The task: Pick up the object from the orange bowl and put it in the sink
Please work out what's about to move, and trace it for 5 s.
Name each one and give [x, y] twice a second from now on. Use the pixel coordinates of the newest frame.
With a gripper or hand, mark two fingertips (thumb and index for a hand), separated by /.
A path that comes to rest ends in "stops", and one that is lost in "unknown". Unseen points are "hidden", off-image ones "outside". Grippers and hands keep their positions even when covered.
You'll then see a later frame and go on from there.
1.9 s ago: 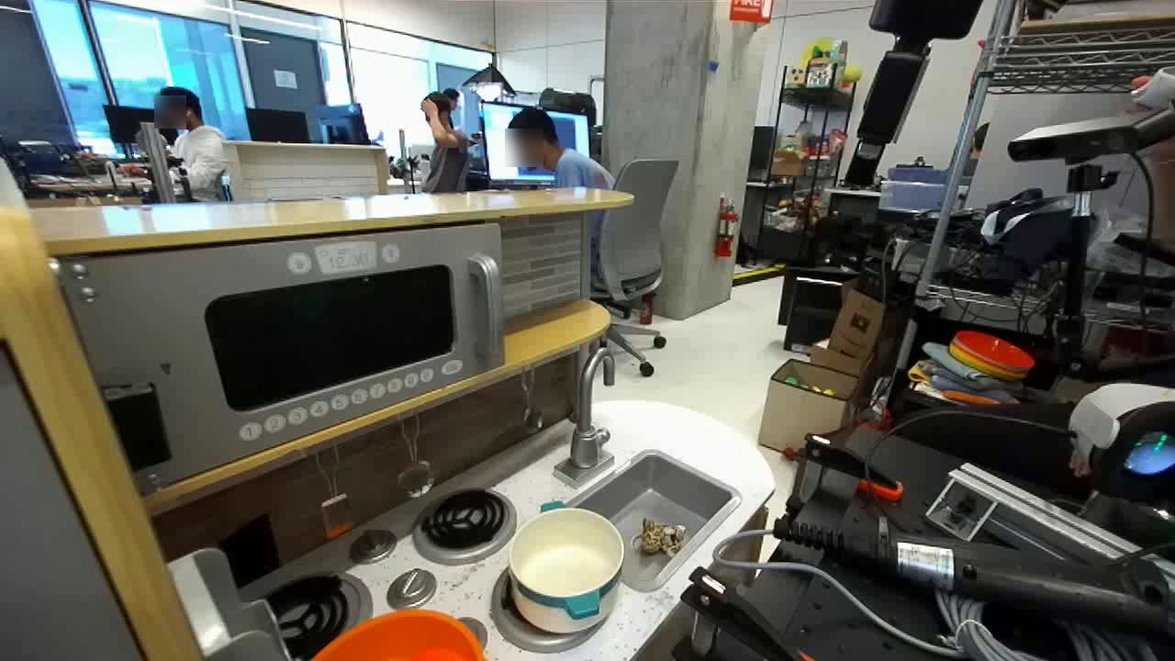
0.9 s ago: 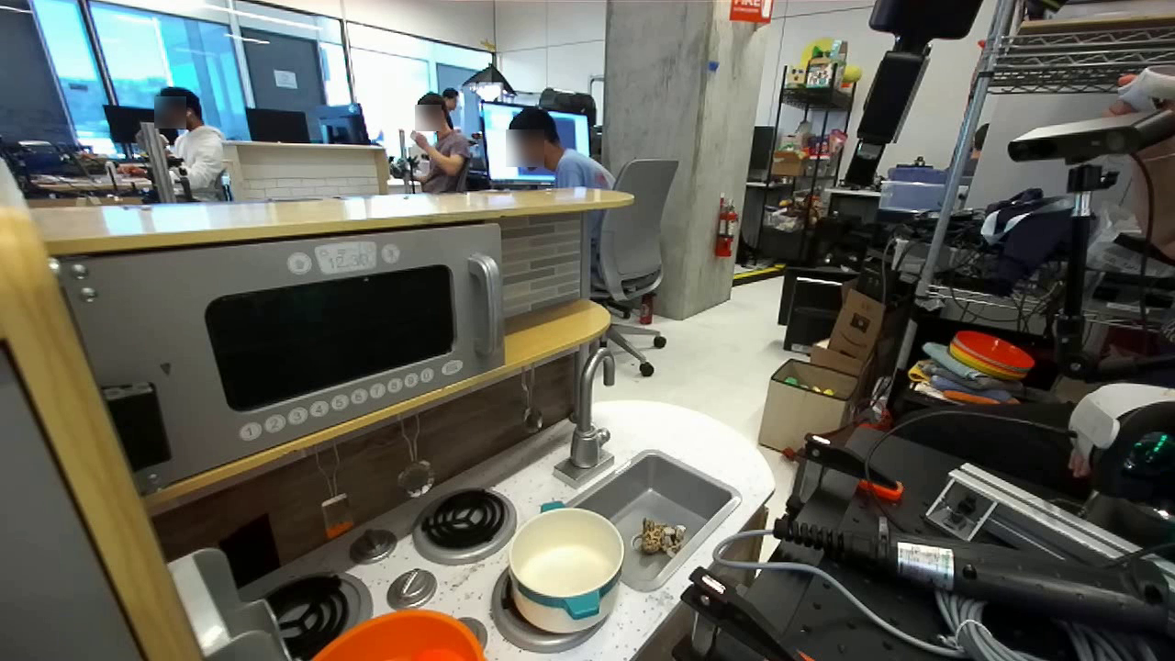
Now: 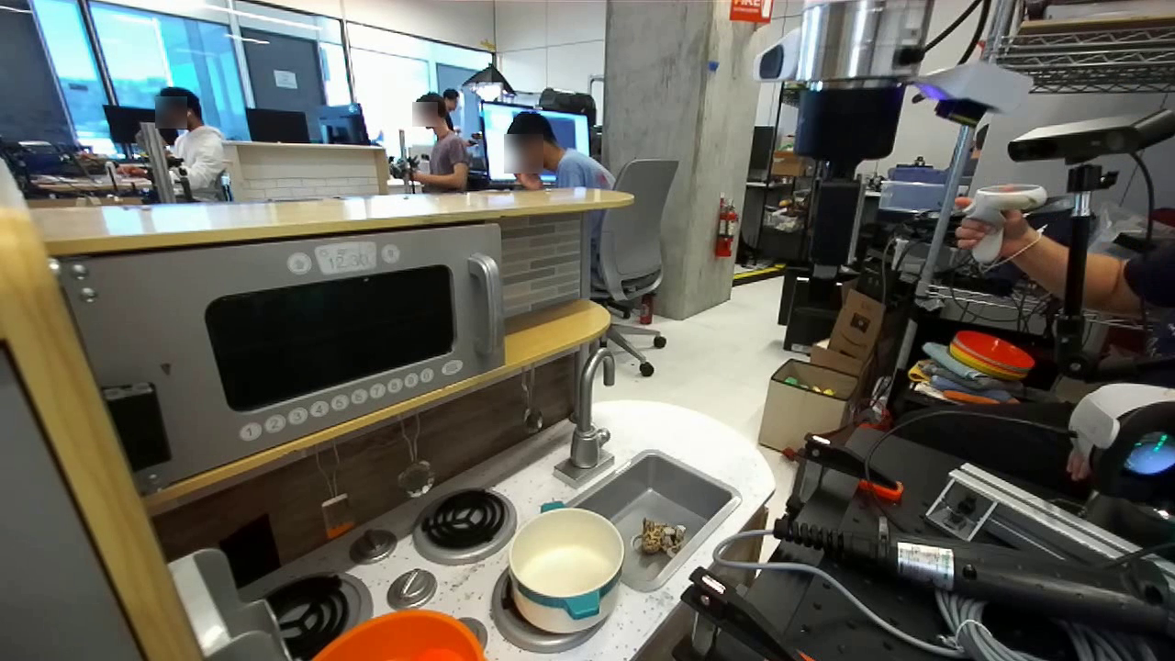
human hand, holding a white controller on the left: [982, 196]/[957, 204] [948, 234]/[922, 241] [920, 267]/[893, 274] [897, 291]/[868, 299] [863, 308]/[834, 314] [848, 325]/[820, 330] [834, 341]/[806, 345] [821, 355]/[793, 360] [814, 347]/[788, 351] [819, 344]/[792, 349] [846, 316]/[818, 321]
human hand on the right: [1083, 455]/[1074, 474] [1083, 455]/[1074, 475] [1083, 456]/[1074, 476] [1083, 460]/[1074, 480] [1081, 466]/[1072, 488] [1075, 468]/[1072, 491] [1068, 469]/[1071, 494] stops
gripper: [822, 262]/[821, 292] [755, 357]/[768, 405] [697, 433]/[711, 491] [651, 496]/[668, 568] [609, 555]/[622, 638] [545, 575]/outside [487, 609]/outside [457, 649]/outside outside outside outside

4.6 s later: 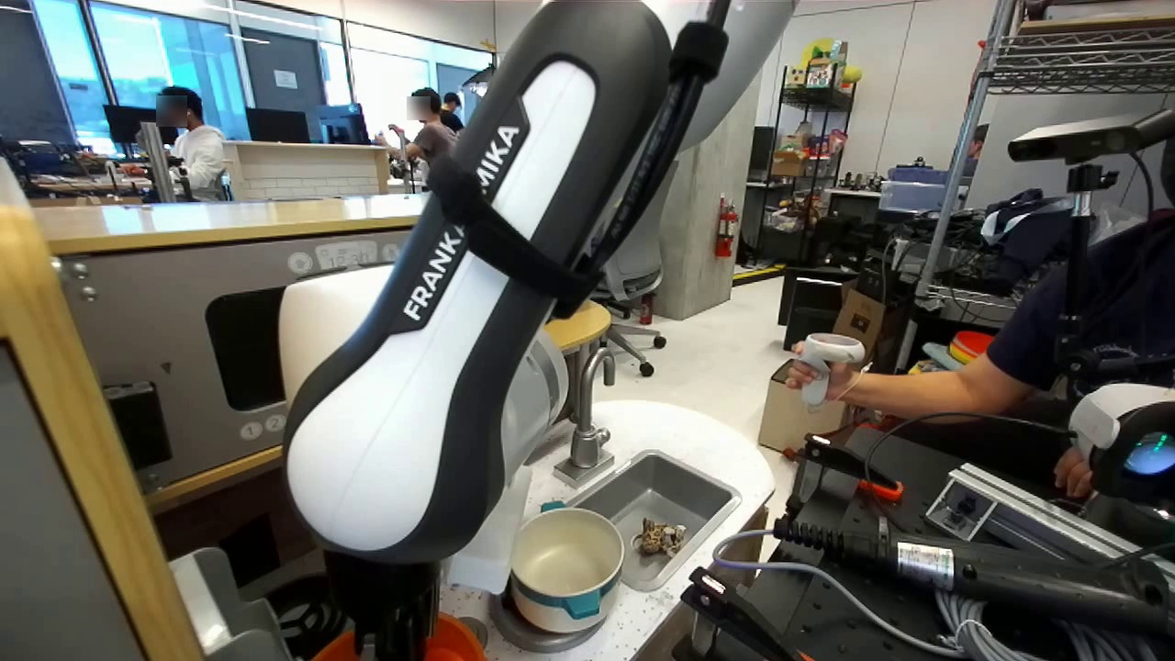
blue and brown plush toy: hidden hidden hidden hidden [509, 587] [613, 495] [692, 443] [730, 463] [710, 494] [676, 520] [656, 541]
human hand, holding a white controller on the left: [821, 343]/[793, 349] [853, 310]/[825, 314] [885, 276]/[856, 278] [938, 245]/[909, 247] [979, 231]/[951, 233] [981, 240]/[955, 242] [978, 263]/[952, 268] [956, 300]/[931, 306] [924, 316]/[900, 320] [902, 334]/[879, 340] [898, 332]/[873, 334]
gripper: outside outside outside [373, 652]/[373, 653] [490, 560]/[490, 561] [603, 467]/[603, 468] [674, 425]/[674, 425] [716, 448]/[715, 448] [699, 482]/[699, 482] [654, 500]/[654, 500] [642, 526]/[640, 529]

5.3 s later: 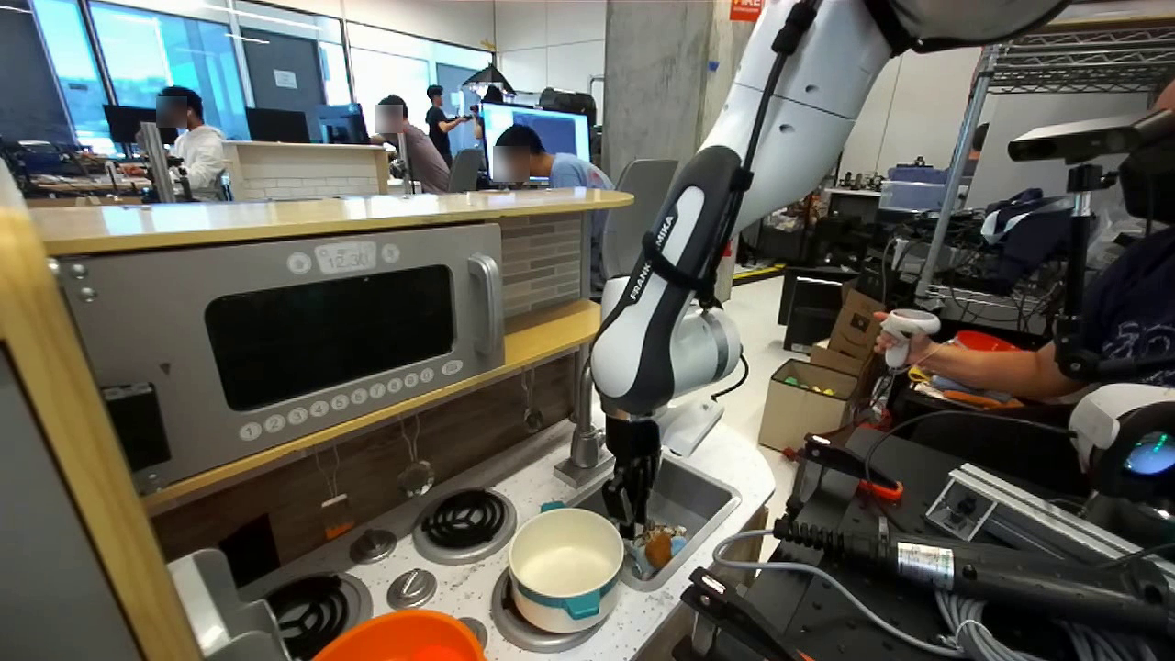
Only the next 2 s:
human hand, holding a white controller on the left: [903, 321]/[876, 318] [969, 275]/[941, 273] [1018, 233]/[989, 232] [1021, 215]/[988, 213] [1021, 217]/[988, 219]
gripper: [639, 522]/[629, 535] [648, 491]/[626, 522] [693, 465]/[674, 499] [698, 426]/[681, 463] [719, 423]/[707, 464]

